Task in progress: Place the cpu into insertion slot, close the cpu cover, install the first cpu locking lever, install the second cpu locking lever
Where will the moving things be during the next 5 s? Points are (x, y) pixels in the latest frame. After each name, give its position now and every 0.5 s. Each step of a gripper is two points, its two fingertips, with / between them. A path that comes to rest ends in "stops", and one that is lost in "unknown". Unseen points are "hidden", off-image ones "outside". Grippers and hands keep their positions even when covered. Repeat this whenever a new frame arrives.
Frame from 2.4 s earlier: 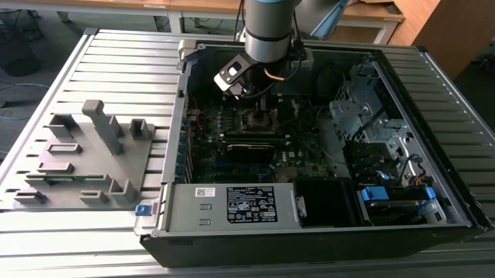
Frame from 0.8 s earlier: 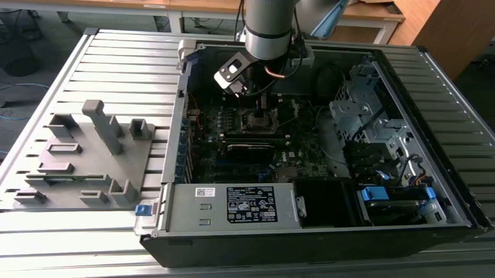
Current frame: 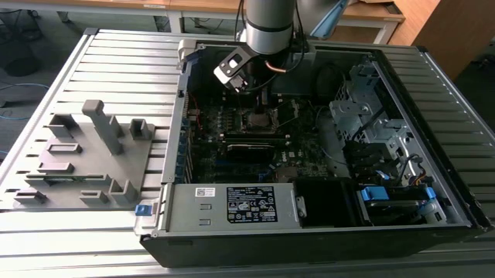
gripper: (261, 113)/(261, 113) (262, 110)/(262, 110) (262, 106)/(262, 105) (263, 104)/(262, 104) (264, 104)/(264, 104) (271, 104)/(271, 103) (276, 104)/(276, 103) (276, 102)/(276, 102) (277, 101)/(277, 101) (278, 101)/(278, 101) (282, 101)/(282, 101)

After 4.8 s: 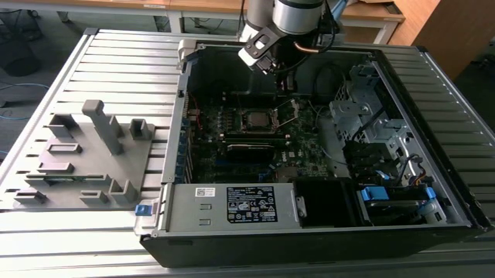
gripper: (281, 101)/(281, 101) (285, 101)/(285, 101) (290, 101)/(290, 101) (296, 101)/(296, 100) (300, 101)/(300, 100) (306, 100)/(306, 100) (306, 102)/(306, 102) (307, 104)/(307, 104) stops

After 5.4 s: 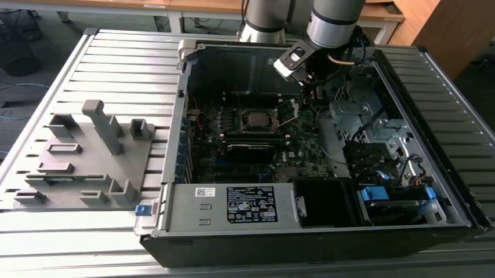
metal CPU socket cover: (286, 113) (283, 110) (279, 108) (264, 115) (258, 119) stops
gripper: (305, 107)/(305, 107) (298, 107)/(298, 107) (290, 107)/(290, 107) (281, 108)/(281, 107) (277, 108)/(277, 108) (275, 108)/(275, 108) (274, 108)/(274, 108) stops

